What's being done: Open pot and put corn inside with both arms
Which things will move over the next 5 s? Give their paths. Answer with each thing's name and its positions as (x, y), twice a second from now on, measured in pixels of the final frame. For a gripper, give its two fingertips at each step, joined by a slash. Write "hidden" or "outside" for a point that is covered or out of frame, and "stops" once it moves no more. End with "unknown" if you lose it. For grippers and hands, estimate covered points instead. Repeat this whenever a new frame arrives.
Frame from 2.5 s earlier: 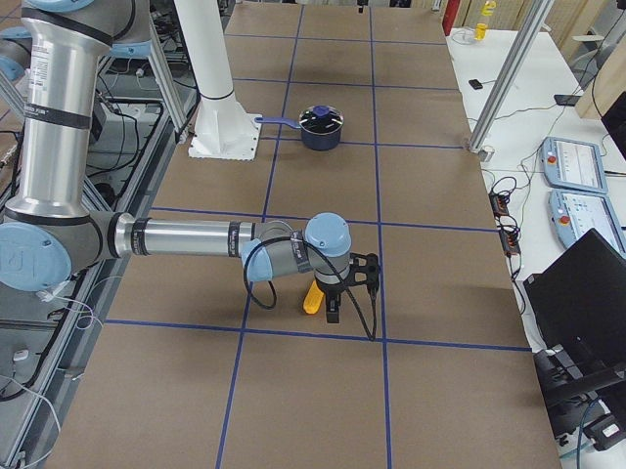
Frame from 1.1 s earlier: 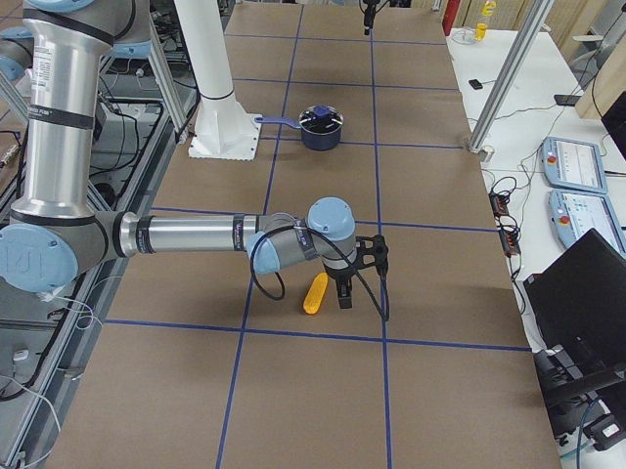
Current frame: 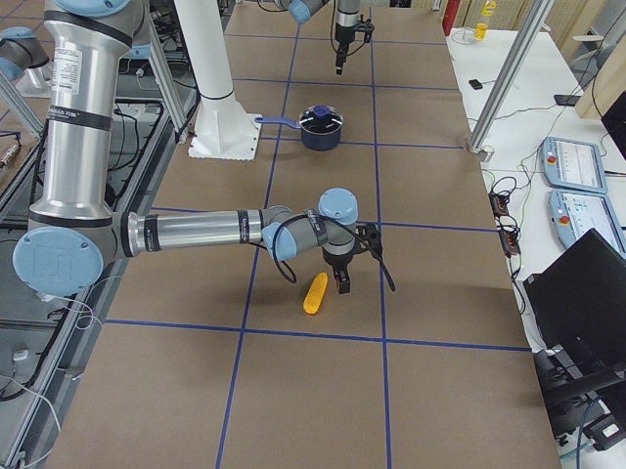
yellow corn cob: (315, 293) (315, 293) (315, 293) (315, 293) (315, 293) (315, 293) (315, 293) (317, 292) (319, 291) (328, 271) (339, 246)
robot's left gripper: (342, 61)/(338, 73) (338, 78)/(333, 89) (338, 83)/(331, 94) (335, 89)/(328, 100) (334, 93)/(328, 104) (334, 93)/(327, 104) (334, 92)/(327, 104) (334, 92)/(327, 104) (334, 92)/(327, 104) (333, 93)/(327, 104) (326, 100)/(318, 111)
robot's right gripper: (334, 261)/(342, 289) (330, 262)/(340, 288) (319, 268)/(337, 290) (313, 274)/(333, 294) (309, 279)/(329, 298) (304, 282)/(324, 301) (299, 289)/(319, 306) (303, 297)/(315, 307) (305, 296)/(315, 304) (313, 276)/(324, 285) (325, 249)/(335, 258)

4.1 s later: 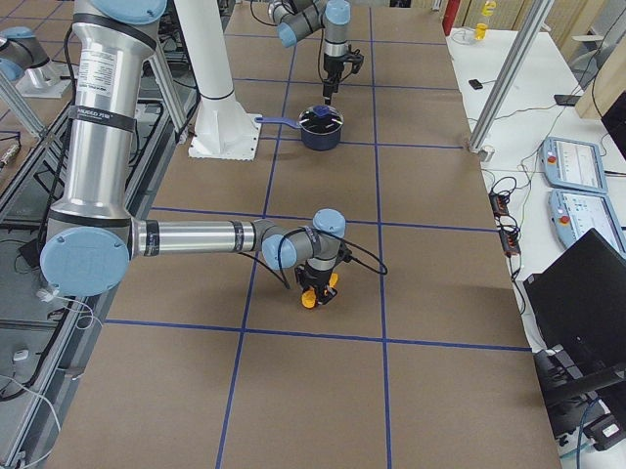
yellow corn cob: (320, 290) (331, 266) (341, 241) (343, 238) (345, 235) (346, 234) (349, 211) (354, 174) (344, 148) (333, 124) (326, 119)
glass lid with blue knob: (321, 118) (321, 118) (321, 118) (321, 118) (321, 118) (321, 118) (325, 112) (331, 104) (340, 91) (350, 77) (357, 71)
robot's left gripper: (334, 92)/(327, 104) (333, 94)/(326, 106) (325, 101)/(316, 113) (323, 105)/(315, 116) (322, 107)/(315, 117) (322, 109)/(316, 117) (324, 107)/(319, 114) (333, 96)/(329, 103) (342, 83)/(337, 89) (352, 66)/(346, 72) (359, 53)/(353, 59)
robot's right gripper: (305, 295)/(316, 304) (317, 267)/(327, 276) (326, 245)/(336, 255) (330, 238)/(339, 248) (330, 238)/(339, 248) (330, 238)/(339, 248) (335, 227)/(344, 237) (340, 178)/(346, 188) (330, 140)/(334, 150) (320, 120)/(323, 129) (309, 113)/(312, 122)

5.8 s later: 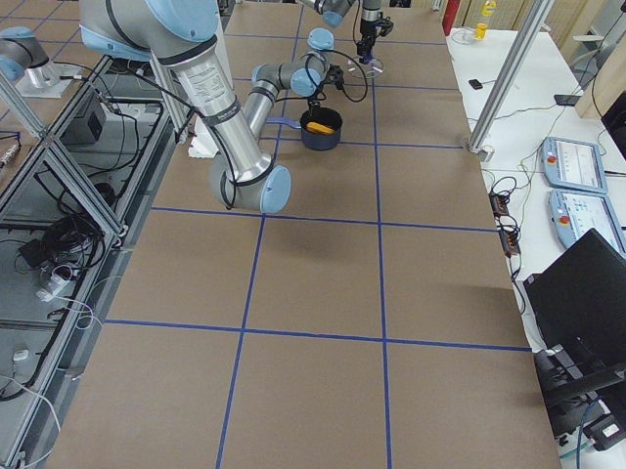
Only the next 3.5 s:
robot's left gripper: (366, 56)/(360, 62) (363, 54)/(358, 59) (358, 56)/(353, 61) (358, 56)/(351, 61) (368, 40)/(361, 47) (374, 16)/(367, 23) (371, 6)/(364, 14) (371, 3)/(364, 11)
robot's right gripper: (305, 99)/(310, 118) (309, 98)/(315, 116) (311, 100)/(317, 118) (314, 102)/(320, 121) (338, 107)/(343, 127) (382, 132)/(391, 151) (399, 173)/(410, 194) (383, 221)/(392, 247)

